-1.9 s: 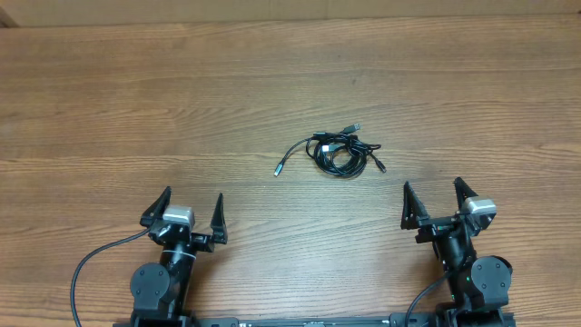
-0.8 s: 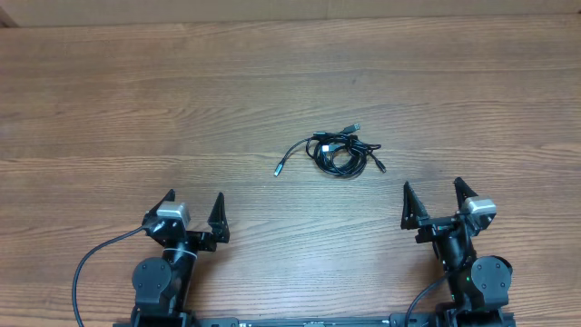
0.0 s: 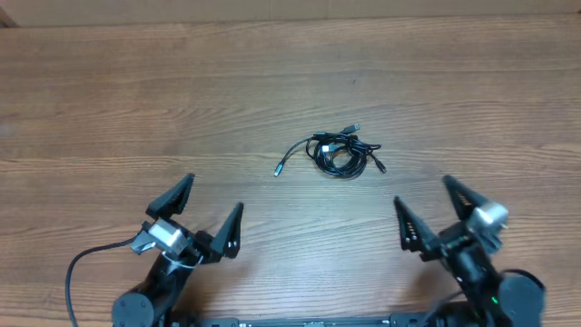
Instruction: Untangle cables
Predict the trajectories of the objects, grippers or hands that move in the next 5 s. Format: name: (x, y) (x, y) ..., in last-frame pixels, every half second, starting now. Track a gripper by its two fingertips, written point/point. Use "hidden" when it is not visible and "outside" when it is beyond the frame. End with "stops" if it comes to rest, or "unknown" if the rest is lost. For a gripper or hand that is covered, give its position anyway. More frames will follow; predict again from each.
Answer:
tangled black cables: (338, 152) (338, 152) (338, 152) (338, 152) (338, 152) (338, 152) (338, 152) (338, 152) (338, 152) (336, 148) (330, 138)
robot's left gripper: (194, 174)/(239, 200) (197, 157)/(243, 168) (254, 162)/(293, 159) (261, 168)/(298, 160) (262, 169)/(298, 161) (261, 170)/(298, 161) (262, 168)/(299, 160) (262, 167)/(299, 159) (262, 167)/(299, 159) (262, 167)/(299, 159) (273, 164)/(307, 155)
robot's right gripper: (401, 200)/(445, 178) (399, 168)/(444, 156) (380, 135)/(414, 155) (367, 132)/(396, 158) (371, 127)/(393, 160) (364, 131)/(381, 158) (363, 134)/(377, 156) (357, 135)/(370, 154) (359, 134)/(368, 148) (358, 140)/(360, 143) (326, 115)/(326, 115)

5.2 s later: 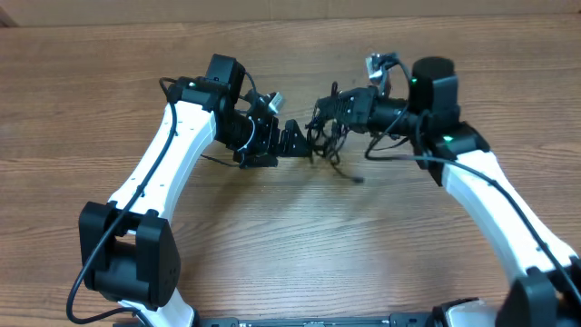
tangled black cables: (328, 134) (331, 121) (324, 116) (330, 122) (329, 130) (336, 140) (346, 138) (341, 129) (330, 129) (319, 132) (379, 142)
robot's left gripper: (278, 163)/(310, 153) (280, 162)/(312, 149) (271, 157)/(306, 143) (265, 158)/(301, 140) (287, 144)/(312, 126) (304, 151)/(334, 128) (317, 162)/(352, 144) (309, 162)/(346, 147) (273, 162)/(313, 149) (237, 162)/(278, 146) (224, 158)/(266, 144)
robot's right gripper: (322, 106)/(322, 106) (327, 96)/(327, 96) (326, 93)/(326, 93) (325, 95)/(325, 95) (331, 93)/(331, 93) (331, 91)/(331, 91) (337, 71)/(337, 71) (343, 58)/(343, 58) (363, 43)/(363, 43) (399, 76)/(399, 76) (420, 89)/(420, 89)

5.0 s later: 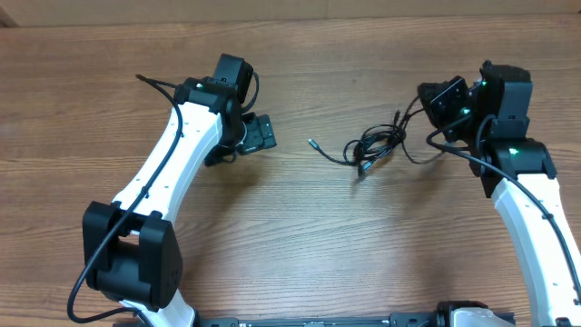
tangled black cables: (379, 142) (335, 126) (316, 119) (315, 113) (311, 113) (301, 123) (303, 127) (318, 124) (324, 123) stops
robot's left gripper: (224, 158)/(266, 144) (280, 155)/(320, 147) (281, 146)/(322, 140) (286, 147)/(325, 143) (311, 135)/(313, 134) (283, 140)/(285, 140) (270, 145)/(273, 145) (305, 140)/(308, 140) (315, 139)/(317, 139) stops
robot's right gripper: (420, 89)/(420, 89) (349, 62)/(349, 62) (330, 65)/(330, 65) (329, 62)/(329, 62) (329, 62)/(329, 62) (382, 43)/(382, 43) (445, 46)/(445, 46) (372, 90)/(378, 102) (338, 105)/(350, 118) (321, 101)/(329, 112) (321, 108)/(324, 111)

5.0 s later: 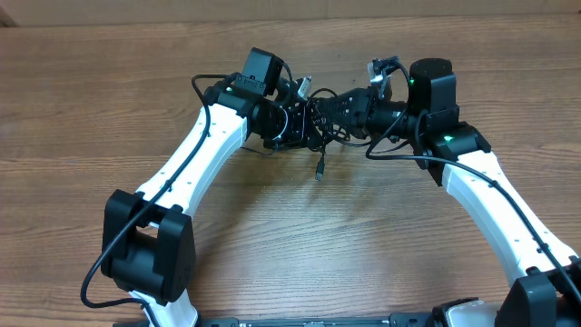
tangled black cables: (324, 125) (321, 127) (313, 132) (310, 129) (310, 123) (300, 115) (296, 105) (331, 96) (387, 95) (373, 121) (385, 116)
robot's left gripper: (318, 141)/(321, 140) (313, 144)/(319, 143) (291, 151)/(303, 149) (284, 139)/(286, 138) (303, 137)/(304, 136) (286, 146)/(294, 143) (274, 149)/(298, 141) (258, 157)/(296, 145) (261, 151)/(299, 139) (298, 143)/(327, 132) (324, 147)/(345, 142)
robot's right gripper: (321, 107)/(324, 111) (322, 99)/(322, 99) (336, 60)/(336, 60) (343, 101)/(369, 121) (343, 116)/(363, 129) (337, 83)/(337, 83) (355, 20)/(355, 20) outside outside outside outside

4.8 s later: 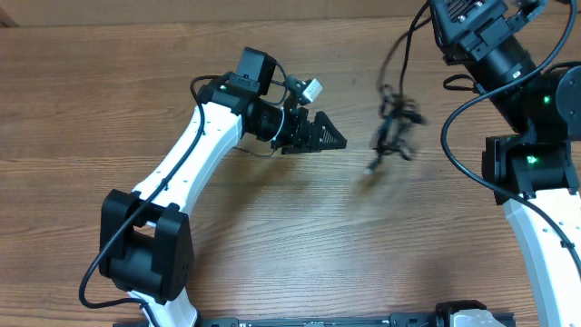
tangled black cables: (396, 114) (364, 122) (348, 128) (347, 126) (340, 125) (327, 133) (312, 140) (304, 147) (300, 151) stops
robot's left gripper: (323, 147)/(345, 142) (328, 145)/(348, 143) (313, 141)/(336, 141) (314, 136)/(336, 138) (320, 123)/(337, 125) (313, 126)/(314, 126) (277, 135)/(282, 135) (283, 134)/(283, 134) (267, 153)/(288, 152) (277, 141)/(301, 152) (282, 158)/(282, 159)
robot's right gripper: outside outside (367, 12)/(367, 12) (365, 14)/(365, 14) (349, 22)/(349, 22) (346, 27)/(346, 27) (388, 46)/(392, 51) (389, 70)/(410, 89) (364, 96)/(394, 121) (359, 101)/(389, 126) (359, 101)/(389, 127)

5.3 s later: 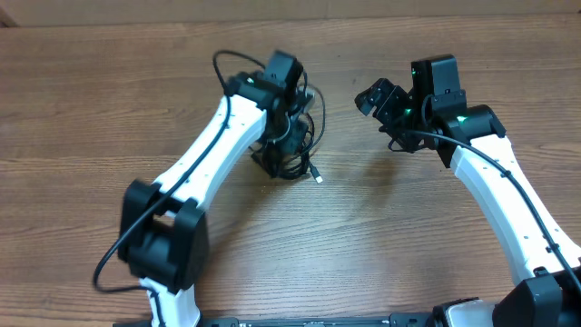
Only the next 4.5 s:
tangled black cables: (292, 148) (299, 127) (297, 126) (295, 159) (290, 155) (289, 155) stops
robot's left gripper: (290, 141)/(290, 141) (298, 95)/(298, 95) (296, 74)/(296, 74) (310, 72)/(310, 72) (249, 78)/(249, 78) (244, 85)/(244, 85) (243, 88)/(243, 88) stops
robot's right gripper: (359, 101)/(389, 127) (359, 106)/(390, 132) (332, 122)/(364, 134) (311, 133)/(344, 137) (309, 144)/(338, 147) (299, 165)/(323, 166) (292, 166)/(313, 172) (286, 168)/(303, 181) (290, 164)/(302, 174) (296, 167)/(296, 167)

